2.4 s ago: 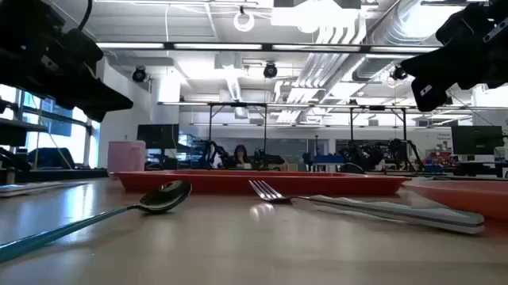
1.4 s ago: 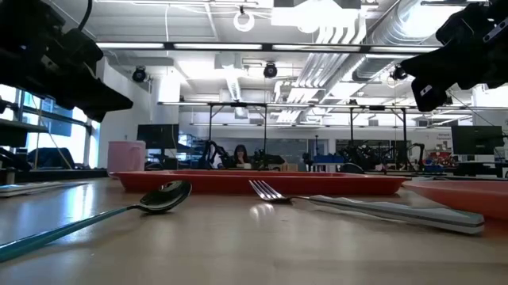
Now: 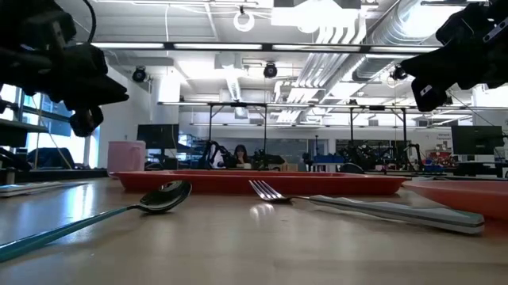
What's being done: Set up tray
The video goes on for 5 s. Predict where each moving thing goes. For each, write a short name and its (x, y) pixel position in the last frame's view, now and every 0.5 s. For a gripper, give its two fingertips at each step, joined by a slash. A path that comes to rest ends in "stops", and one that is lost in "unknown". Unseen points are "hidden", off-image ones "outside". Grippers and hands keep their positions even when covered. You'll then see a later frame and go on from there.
robot's left gripper: (128, 97)/(126, 87) (135, 94)/(136, 83) (150, 29)/(152, 19) outside outside (181, 22)/(184, 12) (166, 123)/(167, 121) (157, 181)/(159, 182) (166, 180)/(168, 182) (155, 181)/(157, 183) (149, 182)/(154, 183)
robot's right gripper: (401, 67)/(401, 68) (401, 68)/(401, 68) (402, 10)/(402, 10) (397, 8)/(397, 8) (392, 19)/(392, 20) (398, 86)/(402, 97) (340, 138)/(346, 142) (325, 173)/(333, 177) (324, 174)/(331, 175) (317, 171)/(324, 172) (315, 143)/(321, 146)

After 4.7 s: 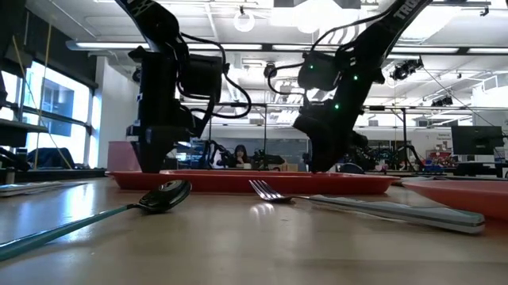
robot's left gripper: (149, 182)/(152, 184) (151, 181)/(155, 182) (177, 141)/(181, 141) (159, 97)/(162, 96) (146, 79)/(150, 77) (139, 72)/(144, 70) (138, 73)/(142, 70) (138, 72)/(143, 69) (135, 71)/(140, 68) (132, 71)/(137, 68) (146, 68)/(150, 64)
robot's right gripper: (314, 172)/(321, 173) (318, 109)/(323, 117) (345, 135)/(342, 139) (334, 171)/(332, 171) (321, 167)/(323, 167) (325, 164)/(322, 165) (315, 173)/(312, 170) (305, 172)/(301, 169) (305, 189)/(304, 181) (309, 174)/(308, 170) (389, 96)/(382, 117)

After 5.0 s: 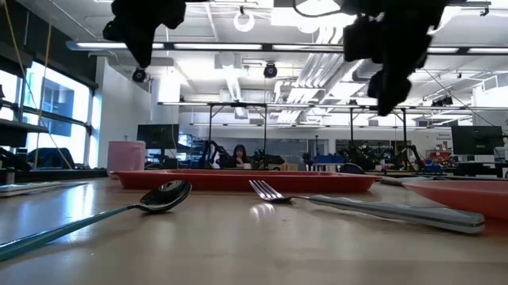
orange-red plate: (491, 198) (491, 198) (491, 198) (484, 185) (478, 172) (475, 172) (477, 189) (475, 197) (470, 198) (452, 205) (452, 205)
fork with patterned handle: (367, 208) (367, 208) (367, 208) (367, 208) (367, 208) (367, 208) (367, 208) (367, 208) (367, 208) (352, 212) (352, 212)
robot's left gripper: (146, 68)/(150, 64) (156, 63)/(161, 58) (158, 61)/(163, 55) (158, 61)/(164, 55) (154, 56)/(159, 50) (149, 51)/(153, 44) stops
robot's right gripper: (389, 96)/(382, 117) (478, 139)/(472, 165) (470, 147)/(461, 171) outside (489, 167)/(481, 186) (467, 171)/(471, 188) (474, 166)/(497, 181) outside (506, 174)/outside outside outside

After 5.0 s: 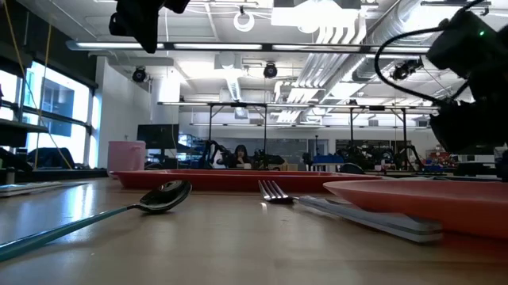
orange-red plate: (452, 205) (443, 207) (418, 177) (324, 76) (259, 131) (233, 166) (241, 171) (243, 175) stops
fork with patterned handle: (352, 212) (327, 214) (318, 215) (307, 215) stops
robot's left gripper: (152, 53)/(155, 47) (149, 52)/(152, 45) (149, 52)/(152, 45) (172, 10)/(176, 2) outside outside outside outside outside (101, 20)/(97, 12) (26, 95)/outside
robot's right gripper: outside outside (489, 171)/(489, 172) (374, 120)/(374, 120) (310, 128)/(310, 128) (291, 157)/(291, 157) (302, 168)/(302, 168) (310, 173)/(314, 176) (304, 137)/(313, 146) (296, 105)/(302, 117) (294, 98)/(299, 111)

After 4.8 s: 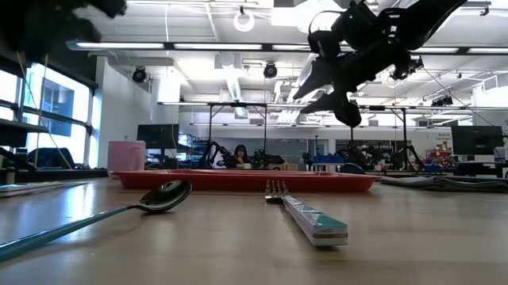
gray-purple bowl: hidden hidden hidden (28, 36) (158, 77) (255, 134) (250, 154) (256, 154) (252, 157) stops
robot's left gripper: (34, 64)/(11, 49) outside outside outside (188, 88)/(190, 86) (225, 132)/(228, 132) (221, 152)/(225, 151) (222, 153)/(229, 151) (217, 153)/(224, 152) stops
robot's right gripper: (294, 99)/(299, 112) (294, 99)/(299, 111) (294, 98)/(299, 111) (300, 78)/(304, 95) (318, 48)/(320, 62) (333, 64)/(336, 75) (332, 70)/(337, 79) (333, 72)/(338, 81) stops

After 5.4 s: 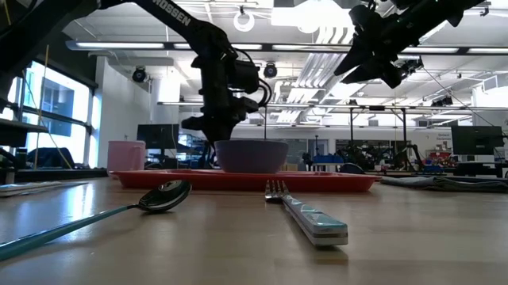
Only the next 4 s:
robot's left gripper: (219, 153)/(226, 151) (219, 152)/(226, 150) (226, 136)/(233, 134) (185, 118)/(196, 119) (155, 113)/(164, 115) (155, 108)/(164, 109) (154, 102)/(163, 102) stops
robot's right gripper: (335, 76)/(340, 83) (335, 76)/(340, 83) (335, 76)/(340, 83) (335, 75)/(340, 83) (332, 99)/(339, 106) (309, 144)/(318, 151) (294, 153)/(302, 161) (292, 150)/(300, 158) (290, 148)/(298, 156)

